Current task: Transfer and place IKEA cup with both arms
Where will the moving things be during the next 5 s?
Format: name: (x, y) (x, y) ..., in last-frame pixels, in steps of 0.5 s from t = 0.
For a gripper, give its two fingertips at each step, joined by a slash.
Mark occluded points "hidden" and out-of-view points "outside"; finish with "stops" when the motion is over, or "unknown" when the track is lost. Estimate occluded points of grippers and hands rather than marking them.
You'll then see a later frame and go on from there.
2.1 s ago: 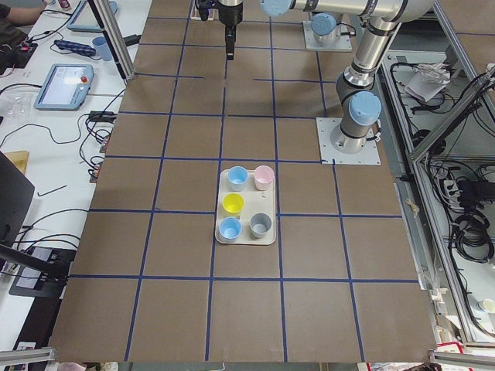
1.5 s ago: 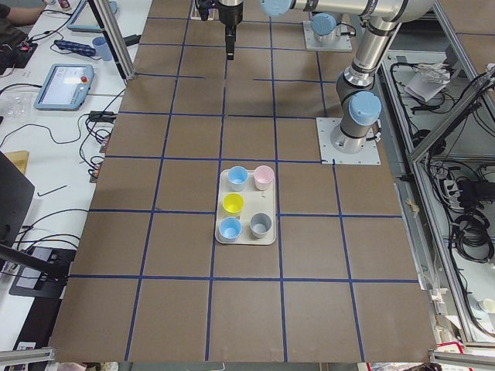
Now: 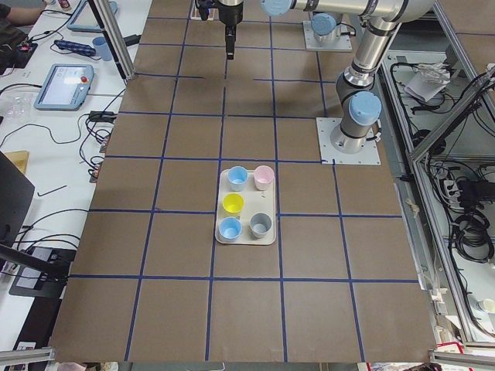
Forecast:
robot's left gripper: (230, 60)/(231, 43) (230, 58)/(231, 41) (232, 54)/(230, 32) (242, 52)/(237, 27) (240, 35)/(234, 10) (238, 20)/outside (236, 14)/outside (235, 6)/outside outside outside outside

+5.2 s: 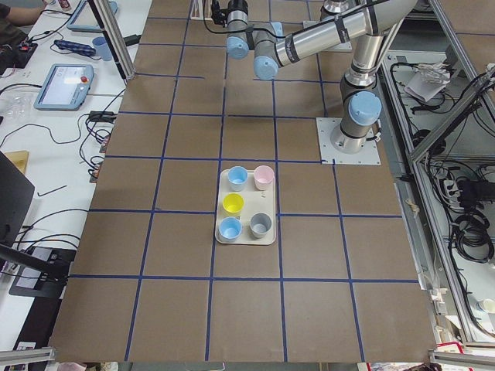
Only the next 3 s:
robot's left gripper: outside outside outside outside outside outside (230, 3)/(230, 2)

